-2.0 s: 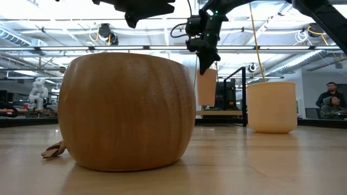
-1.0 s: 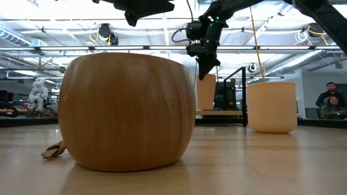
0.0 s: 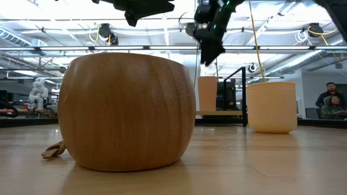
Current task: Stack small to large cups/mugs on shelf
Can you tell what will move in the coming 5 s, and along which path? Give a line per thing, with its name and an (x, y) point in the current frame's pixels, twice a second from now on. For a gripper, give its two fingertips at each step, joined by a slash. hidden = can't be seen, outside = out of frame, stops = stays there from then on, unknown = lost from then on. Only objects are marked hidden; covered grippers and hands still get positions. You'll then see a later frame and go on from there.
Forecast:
robot's left gripper: (174, 6)/outside (173, 3)/outside (173, 4)/outside (171, 11)/(171, 1) (166, 26)/(167, 21) (163, 34)/(163, 30) stops
robot's right gripper: (203, 60)/(207, 63) (207, 6)/(210, 13) outside outside (228, 2)/(228, 11) outside/(234, 8) (275, 14)/(272, 26) (275, 34)/(271, 43) (255, 45)/(255, 50) (262, 47)/(261, 53) (266, 62)/(264, 66)

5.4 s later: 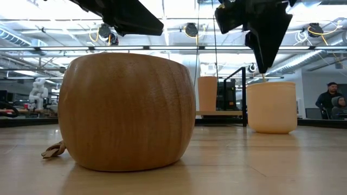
peach mug with handle: (272, 107) (272, 107) (269, 101) (265, 90) (260, 80) (245, 51) (208, 8) (190, 1) (197, 1) stops
robot's left gripper: (162, 32)/(163, 27) (162, 31)/(162, 26) (162, 31)/(162, 26) (162, 30)/(163, 25) (163, 30)/(163, 25) (163, 28)/(164, 23) (164, 28)/(164, 22) (164, 27)/(164, 22) (164, 17)/(165, 10) (161, 8)/(161, 1) (161, 7)/outside
robot's right gripper: (268, 68)/(265, 71) (274, 83)/(267, 84) (274, 90)/(270, 90) (276, 96)/(276, 96) (272, 81)/(272, 81) (248, 39)/(248, 39) outside outside outside outside outside

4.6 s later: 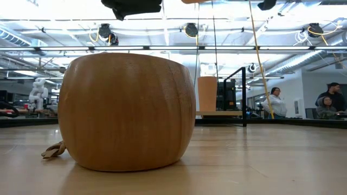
peach mug with handle: (196, 1) (198, 1) (201, 1) (202, 1) (206, 4) (207, 30) (213, 38) (213, 51) (211, 51) (209, 46) (207, 41)
robot's left gripper: (161, 8)/(162, 1) (161, 7)/outside (160, 9)/(162, 3) outside outside outside (180, 11)/(181, 1) (185, 32)/(199, 39) (194, 40)/(208, 52) (195, 46)/(207, 57) (186, 37)/(198, 52)
robot's right gripper: outside outside outside outside outside (211, 19)/(211, 19) (218, 24)/(218, 24) (214, 35)/(214, 35) (211, 35)/(211, 35) (211, 32)/(211, 32) (208, 25)/(208, 26)

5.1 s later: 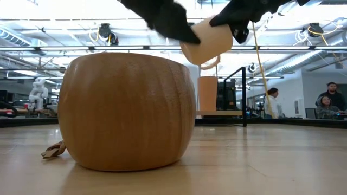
peach mug with handle: (207, 40) (211, 32) (206, 36) (200, 43) (197, 37) (182, 19) (139, 0) (140, 2) (155, 7) (165, 16) (167, 16)
robot's left gripper: (189, 32)/(200, 41) (185, 24)/(191, 15) (193, 28)/(191, 9) (185, 39)/(185, 32) (186, 34)/(186, 32) (176, 23)/(176, 22) outside outside (156, 21)/(156, 20) (159, 33)/(159, 33) (162, 31)/(162, 31)
robot's right gripper: (211, 25)/(211, 25) (226, 32)/(226, 32) (229, 44)/(229, 44) (218, 55)/(218, 55) (216, 54)/(214, 52) (211, 30)/(204, 20) outside outside outside outside outside/(182, 1)

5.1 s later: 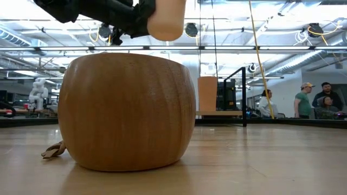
peach mug with handle: (166, 16) (156, 5) (161, 8) (160, 15) (160, 20) (160, 20) (163, 21) (168, 28) (172, 43) (176, 65) hidden
robot's left gripper: (160, 30)/(160, 30) (151, 17)/(152, 17) (156, 25)/(156, 25) (152, 37)/(152, 37) (154, 36)/(154, 35) (156, 33)/(156, 33) (155, 30)/(160, 26) (142, 16)/(151, 13) (134, 23)/(140, 20) (137, 25)/(141, 23) (138, 24)/(142, 22)
robot's right gripper: outside outside outside/(188, 6) outside (163, 1)/(162, 7) (163, 6)/(162, 6) (166, 10)/(166, 10) (169, 10)/(169, 10) (170, 26)/(170, 26) (169, 55)/(169, 55) (170, 75)/(170, 75)

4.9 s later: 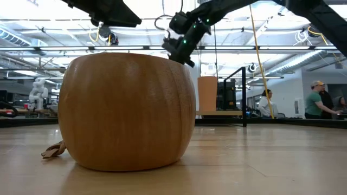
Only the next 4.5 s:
robot's left gripper: (137, 25)/(142, 22) (138, 24)/(143, 21) (138, 24)/(143, 21) (139, 23)/(143, 20) (139, 23)/(143, 20) (139, 23)/(143, 20) (139, 23)/(143, 20) (139, 24)/(143, 20) (138, 22)/(142, 19) (137, 15)/(139, 11)
robot's right gripper: (169, 72)/(169, 72) (170, 83)/(170, 83) (170, 84)/(170, 84) (170, 87)/(170, 87) (170, 88)/(171, 88) (169, 88)/(172, 88) (165, 86)/(168, 87) (166, 72)/(170, 73) (172, 13)/(177, 20) outside

